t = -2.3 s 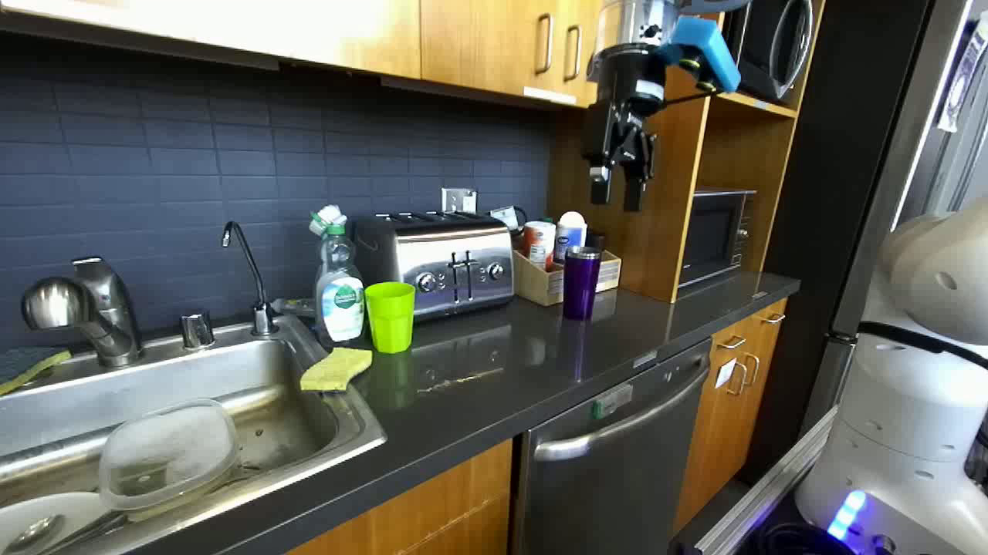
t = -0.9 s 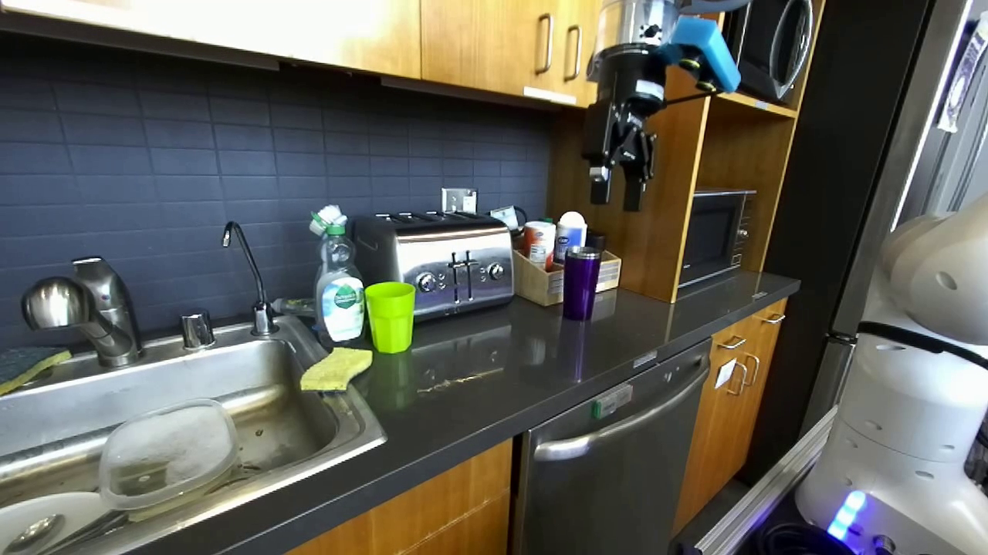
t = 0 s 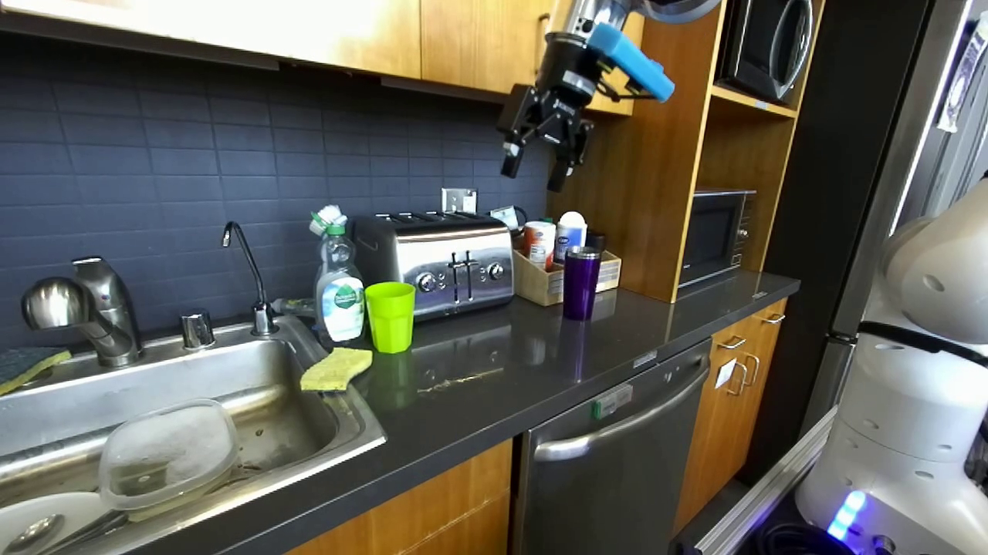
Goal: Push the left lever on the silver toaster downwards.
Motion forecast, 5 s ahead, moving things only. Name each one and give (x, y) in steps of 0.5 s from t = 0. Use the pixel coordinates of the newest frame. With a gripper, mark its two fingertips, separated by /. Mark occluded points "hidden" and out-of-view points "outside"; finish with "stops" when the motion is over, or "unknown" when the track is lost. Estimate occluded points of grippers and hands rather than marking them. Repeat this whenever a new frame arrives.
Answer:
gripper: (551, 190)/(510, 176) (497, 173)/(458, 153) (477, 176)/(465, 170) (471, 189)/(471, 189) (469, 209)/(469, 209) (467, 222)/(467, 222) (457, 221)/(456, 221) (461, 229)/(460, 230) (466, 242)/(466, 242) (463, 252)/(463, 252) (458, 256)/(458, 257)

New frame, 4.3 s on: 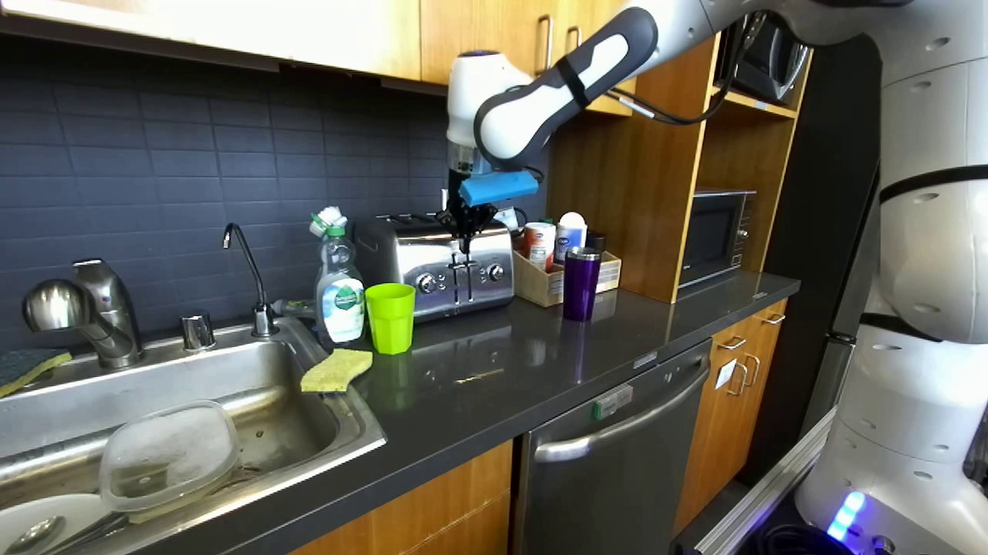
toaster lever: (457, 264) (457, 264) (457, 264) (457, 265) (457, 269) (457, 275) (459, 286) (459, 293) stops
gripper: (465, 249)/(465, 249) (460, 256)/(459, 257) (456, 253)/(455, 253) (456, 255)/(456, 255) (459, 262)/(459, 262) (460, 271)/(460, 271) (462, 283)/(461, 283) (462, 290)/(461, 290) stops

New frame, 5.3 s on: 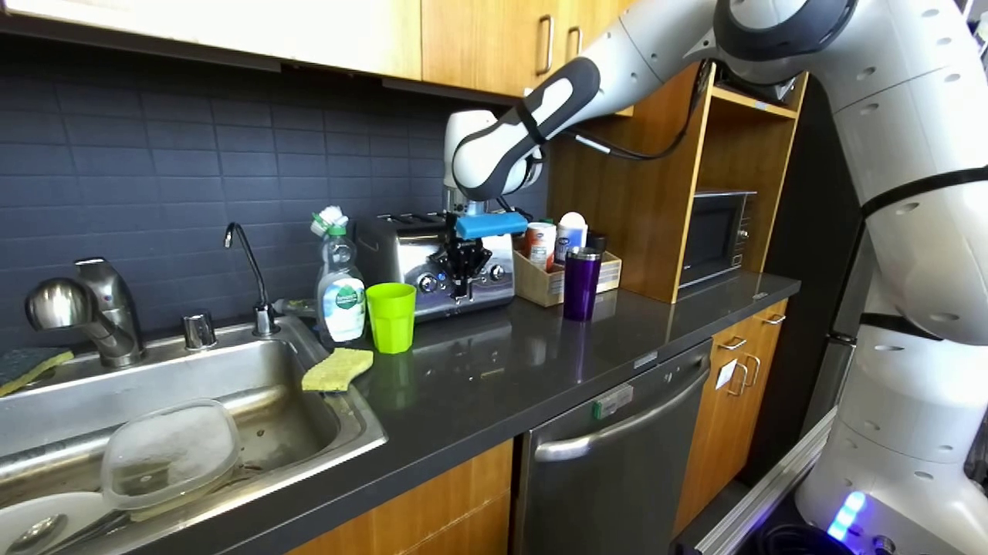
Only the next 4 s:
gripper: (462, 293)/(462, 293) (462, 294)/(462, 294) (463, 294)/(462, 294) (463, 294)/(463, 294) (464, 294)/(463, 294) (464, 292)/(464, 292) (479, 300)/(479, 300) (490, 306)/(490, 307) (500, 293)/(500, 293)

